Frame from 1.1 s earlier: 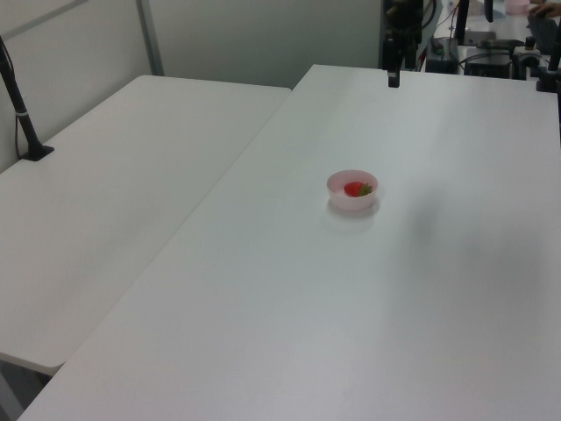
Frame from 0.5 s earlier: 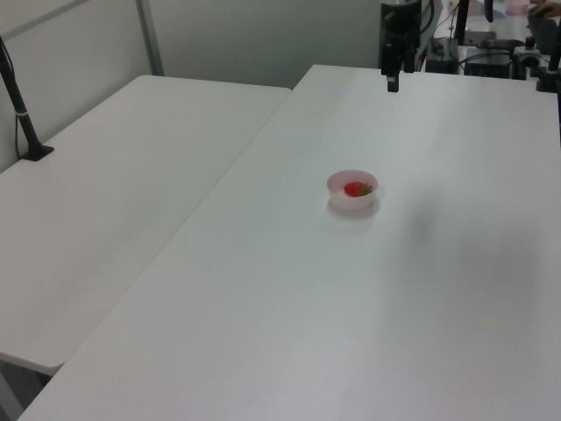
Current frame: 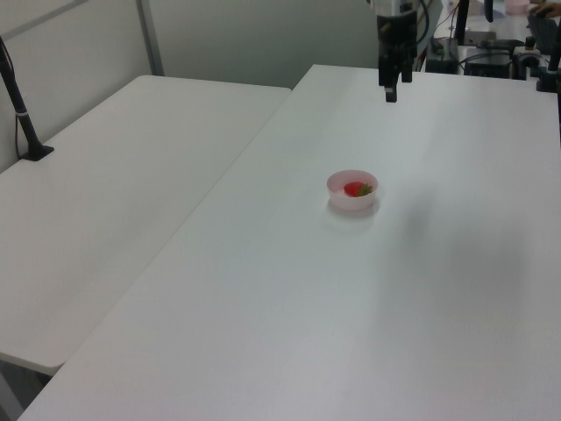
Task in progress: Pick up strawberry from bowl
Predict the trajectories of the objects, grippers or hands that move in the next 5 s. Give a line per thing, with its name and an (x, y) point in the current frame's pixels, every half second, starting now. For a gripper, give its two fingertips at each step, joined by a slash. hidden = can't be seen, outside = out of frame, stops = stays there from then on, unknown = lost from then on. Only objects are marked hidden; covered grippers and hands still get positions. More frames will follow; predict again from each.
red strawberry: (357, 189) (357, 189) (357, 189) (357, 189) (357, 189) (357, 189) (355, 190) (352, 186) (356, 162) (374, 140) (383, 133)
gripper: (406, 84)/(392, 102) (381, 125)/(369, 144) (364, 148)/(353, 166) (367, 167)/(353, 182) (369, 177)/(354, 190) (367, 184)/(352, 197) (362, 194)/(352, 203) (359, 188)/(349, 197) (363, 165)/(354, 175) (383, 132)/(378, 141) (387, 131)/(385, 141)

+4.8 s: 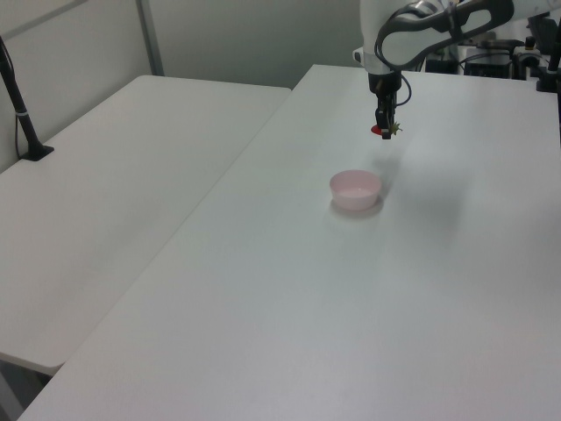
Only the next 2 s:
red strawberry: (385, 129) (381, 137) stops
gripper: (390, 130)/(387, 139) (386, 137)/(384, 147) (384, 127)/(381, 145) (384, 90)/(376, 111) (410, 66)/(394, 84)

